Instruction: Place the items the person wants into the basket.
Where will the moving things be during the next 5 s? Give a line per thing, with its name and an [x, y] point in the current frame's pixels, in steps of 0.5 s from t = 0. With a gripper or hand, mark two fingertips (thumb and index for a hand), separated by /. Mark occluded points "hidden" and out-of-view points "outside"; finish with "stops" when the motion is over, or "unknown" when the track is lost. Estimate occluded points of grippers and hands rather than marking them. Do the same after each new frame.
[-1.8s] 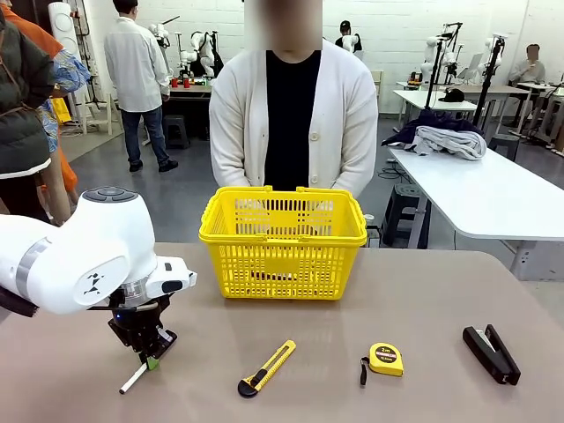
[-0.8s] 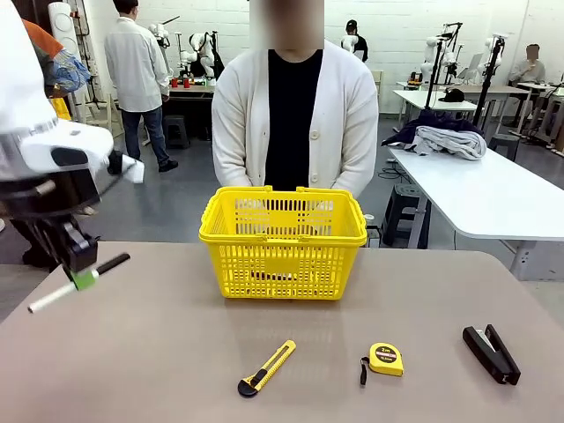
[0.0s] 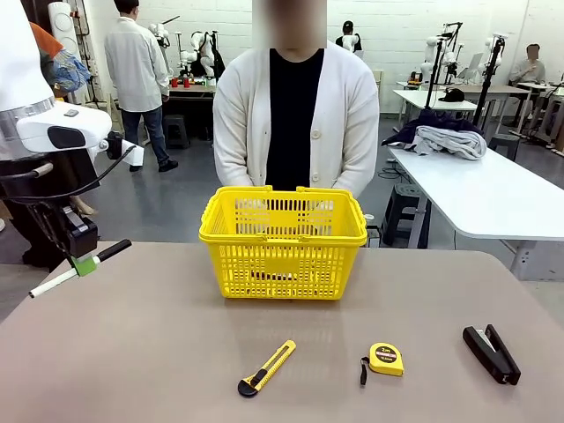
white marker with black cap: [81, 269] [172, 229] [247, 199] [259, 204] [271, 210] [273, 213] [274, 223] [277, 244] [279, 248] [281, 270] [281, 275]
robot's left gripper: [87, 270]/[83, 267] [154, 237]/[152, 233] [253, 200]/[253, 197] [277, 214]/[276, 211] [273, 214]/[273, 212] [274, 215]/[274, 213] [273, 226]/[273, 224] [277, 248]/[277, 246] [280, 255]/[279, 241] [279, 252]/[279, 241] [279, 252]/[279, 235]

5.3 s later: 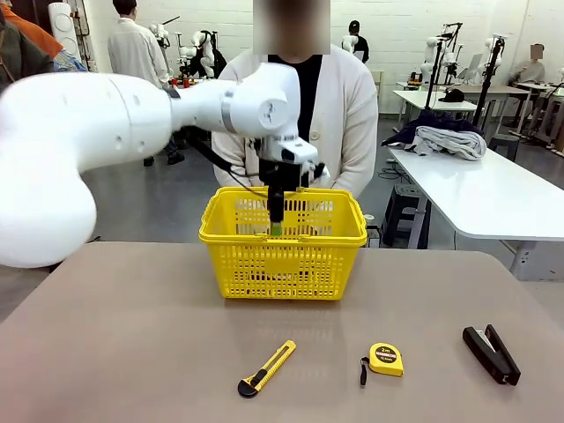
robot's left gripper: [277, 238]/[276, 222] [252, 176]/[250, 162] [182, 199]/[176, 179] [148, 229]/[144, 206] [146, 233]/[142, 211] [147, 233]/[143, 211] [125, 227]/[127, 204] outside/[17, 196] outside stops

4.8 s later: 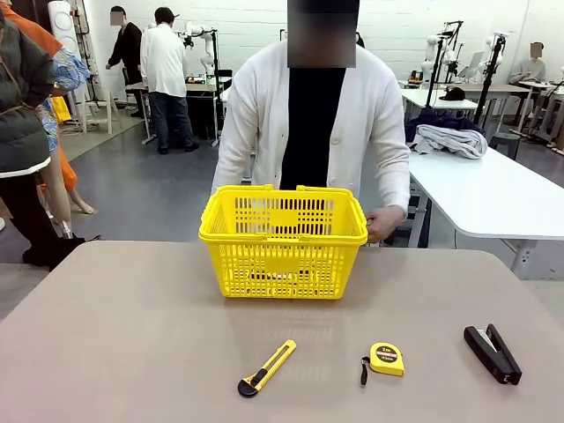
person's hand: [365, 217]/[364, 229] [381, 283]/[392, 320] [381, 290]/[389, 330] [382, 282]/[392, 322] [375, 284]/[384, 322] [375, 284]/[385, 322] [374, 283]/[384, 321] [374, 283]/[385, 320] [374, 283]/[386, 320] [374, 281]/[386, 318] outside
robot's right gripper: outside outside outside outside outside [464, 263]/[452, 293] [423, 308]/[414, 342] [423, 306]/[414, 339] [423, 306]/[414, 339] [393, 325]/[386, 360] [385, 328]/[378, 361]

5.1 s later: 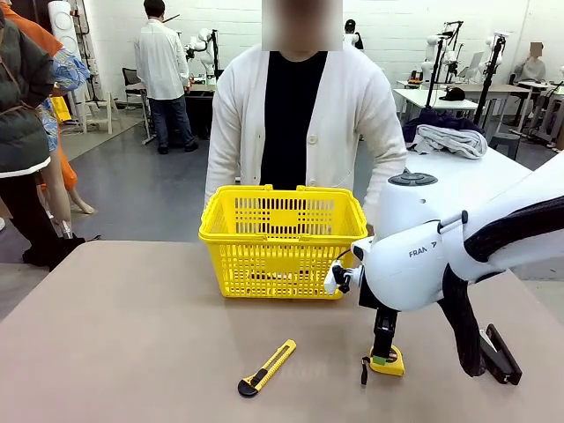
yellow tape measure: [386, 360] [387, 358] [387, 358] [387, 359] [391, 352] [395, 346] [417, 268] [412, 250] [376, 218] [340, 185] [300, 162]
robot's right gripper: [384, 329]/[377, 362] [378, 332]/[376, 366] [376, 335]/[376, 369] [374, 353]/[375, 372] [376, 359]/[376, 363] [382, 338]/[381, 361] [401, 261]/[396, 286] [398, 238]/[389, 263] [398, 239]/[389, 264] [336, 170]/[326, 189] [293, 157]/[286, 171]

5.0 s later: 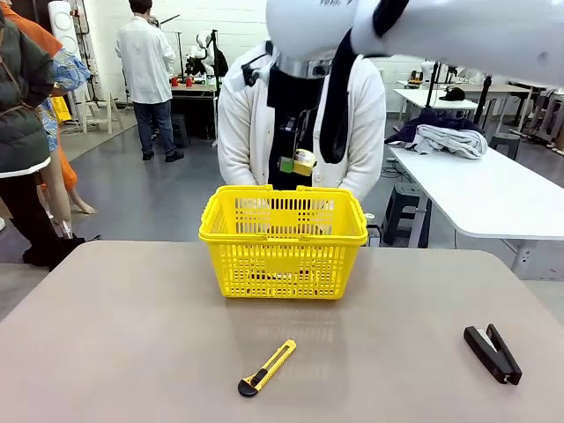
yellow tape measure: [300, 162] [286, 197] [286, 199] [291, 210] [297, 227] [297, 240] [294, 246] [285, 275] [284, 281] stops
robot's right gripper: [293, 157]/[286, 171] [276, 193]/[275, 207] [275, 195]/[275, 209] [279, 204]/[279, 217] [287, 224]/[288, 236] [288, 235]/[288, 246] [287, 231]/[287, 245] [286, 227]/[287, 244] [298, 209]/[297, 226] [349, 228]/[345, 253] [387, 237]/[380, 268]

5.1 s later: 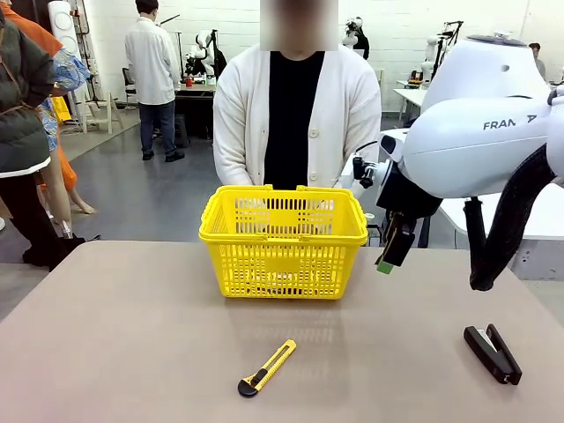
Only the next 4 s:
robot's right gripper: [389, 239]/[382, 270] [388, 239]/[380, 270] [400, 236]/[401, 270] [537, 231]/outside outside outside outside stops

